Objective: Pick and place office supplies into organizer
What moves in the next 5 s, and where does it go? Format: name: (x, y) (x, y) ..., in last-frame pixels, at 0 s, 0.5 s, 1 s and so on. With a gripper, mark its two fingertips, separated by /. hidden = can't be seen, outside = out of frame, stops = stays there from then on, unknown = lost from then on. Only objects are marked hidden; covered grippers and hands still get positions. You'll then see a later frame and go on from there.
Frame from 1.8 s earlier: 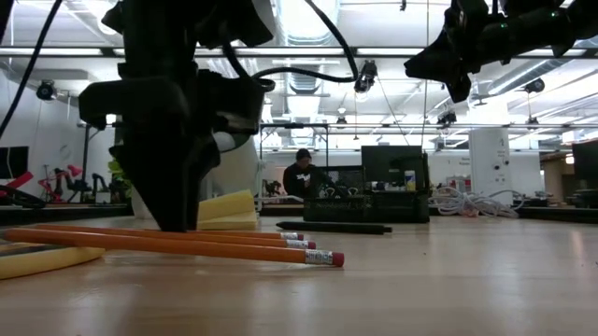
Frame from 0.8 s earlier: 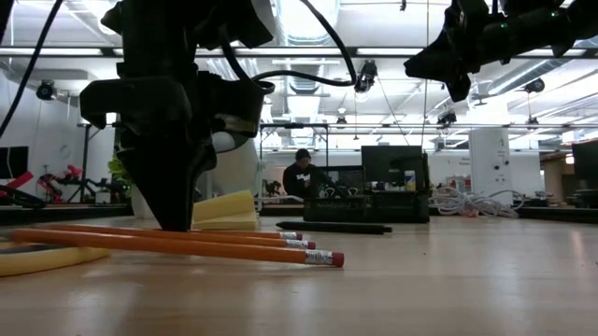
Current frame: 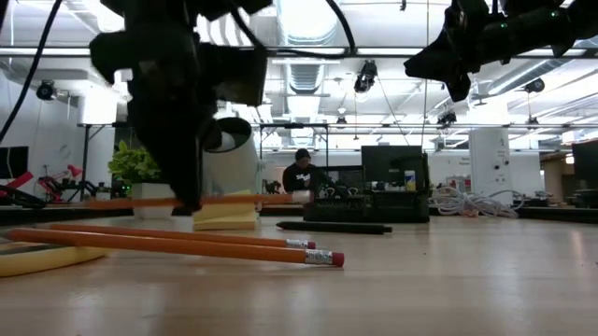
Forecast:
orange pencil: (199, 201) (260, 133) (299, 102) (324, 90) (331, 76) (324, 80) (329, 101) (321, 111) (323, 122) (324, 132) (325, 143)
robot's left gripper: (200, 202)/(200, 202) (269, 130)/(269, 130) (311, 96)/(311, 96) (329, 85)/(329, 84) (331, 70)/(331, 70) (322, 75)/(323, 74) (325, 96)/(325, 96) (318, 105)/(318, 105) (317, 111)/(317, 111) (320, 117)/(321, 117) (323, 126)/(323, 125)
robot's right gripper: (403, 68)/(403, 72) (403, 68)/(403, 72) (404, 64)/(404, 68) (407, 57)/(407, 61) stops

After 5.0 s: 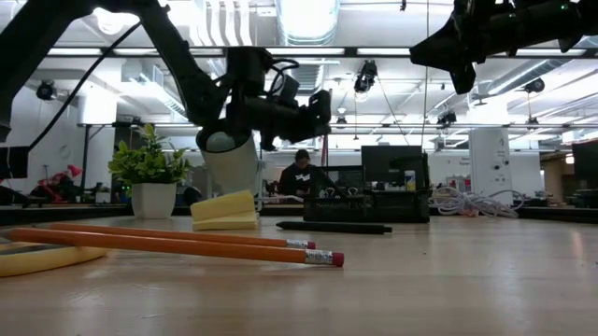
orange pencil: (325, 143) (336, 154) (347, 165) (354, 172) stops
robot's left gripper: (323, 126)/(323, 125) (325, 133)/(326, 133) (324, 133)/(327, 132) (332, 126)/(335, 125) (341, 81)/(344, 77) (344, 59)/(348, 41) (329, 45)/(332, 21) (281, 118)/(288, 102) (247, 155)/(248, 150) (243, 173)/(245, 169) (140, 165)/(140, 144)

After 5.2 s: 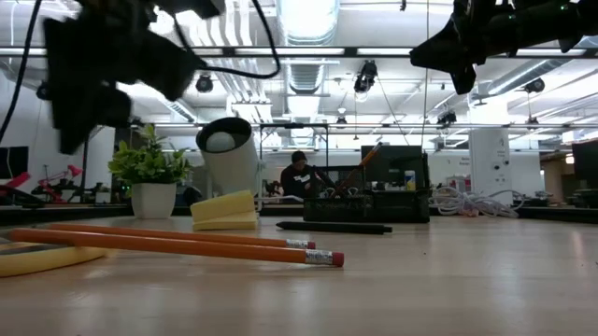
robot's left gripper: (70, 149)/(67, 127) outside outside outside outside outside outside outside outside (5, 122)/(5, 122) (194, 121)/(194, 121)

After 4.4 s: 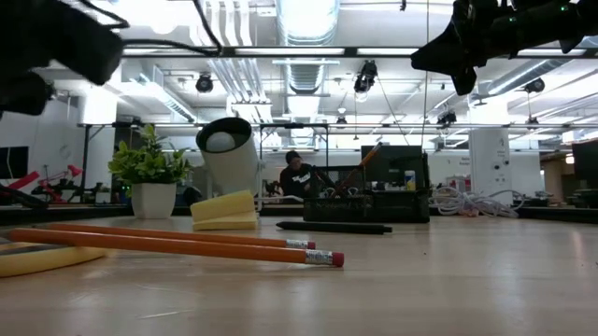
black binder clip: hidden hidden hidden (303, 151) (323, 157) (321, 174) (320, 186) (320, 187) (321, 190) (323, 199) (323, 201)
robot's left gripper: outside (168, 114)/(168, 114) (269, 135)/(269, 135) (306, 146)/(306, 146) (322, 151)/(322, 151) (320, 165)/(320, 165) (317, 180)/(317, 180) stops
robot's right gripper: (409, 60)/(409, 64) (409, 60)/(409, 65) (412, 70)/(412, 74) (414, 75)/(415, 79) stops

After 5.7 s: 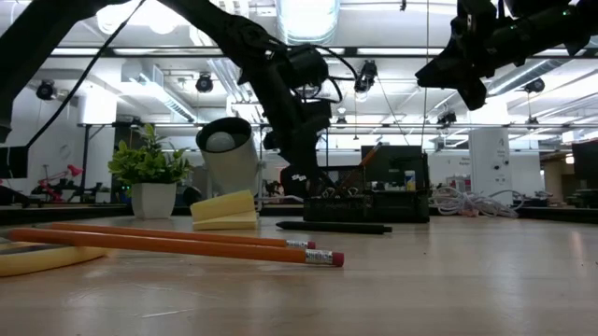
robot's left gripper: (316, 177)/(319, 177) (324, 144)/(326, 142) (292, 139)/(294, 136) (243, 149)/(244, 146) (211, 177)/(213, 168) (179, 160)/(176, 147) (108, 94)/(70, 49) outside outside outside outside

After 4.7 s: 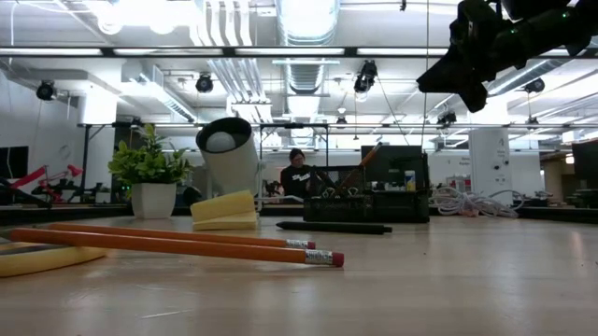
small flat black item: hidden hidden hidden hidden hidden hidden hidden (152, 141) (238, 134) (294, 122) (323, 115)
robot's left gripper: outside outside outside outside outside outside (11, 135)/outside (175, 134)/(171, 132) (260, 125)/(260, 123) (310, 115)/(312, 113) (331, 104)/(334, 103)

